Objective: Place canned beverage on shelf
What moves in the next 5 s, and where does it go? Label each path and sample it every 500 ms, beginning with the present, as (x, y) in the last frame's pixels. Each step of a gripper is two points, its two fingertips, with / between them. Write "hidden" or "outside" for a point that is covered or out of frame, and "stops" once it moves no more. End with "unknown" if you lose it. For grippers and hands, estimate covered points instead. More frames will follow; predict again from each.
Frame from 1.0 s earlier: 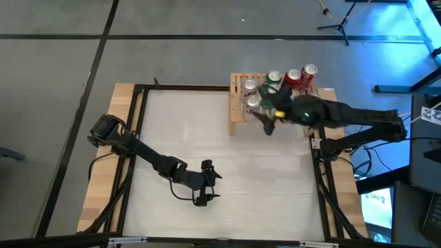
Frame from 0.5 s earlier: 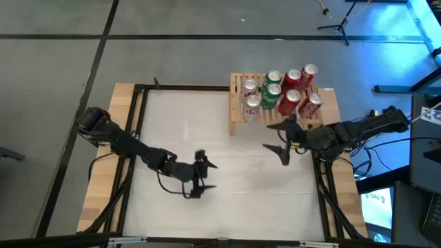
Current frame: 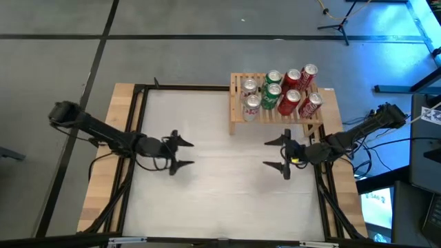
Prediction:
robot's left gripper: (196, 147)/(196, 163) (184, 141)/(184, 155) (184, 137)/(183, 151) (179, 132)/(180, 146) (175, 130)/(174, 145) stops
robot's right gripper: (263, 161)/(264, 144) (265, 168)/(264, 161) (272, 160)/(272, 158) (277, 155)/(277, 154) stops

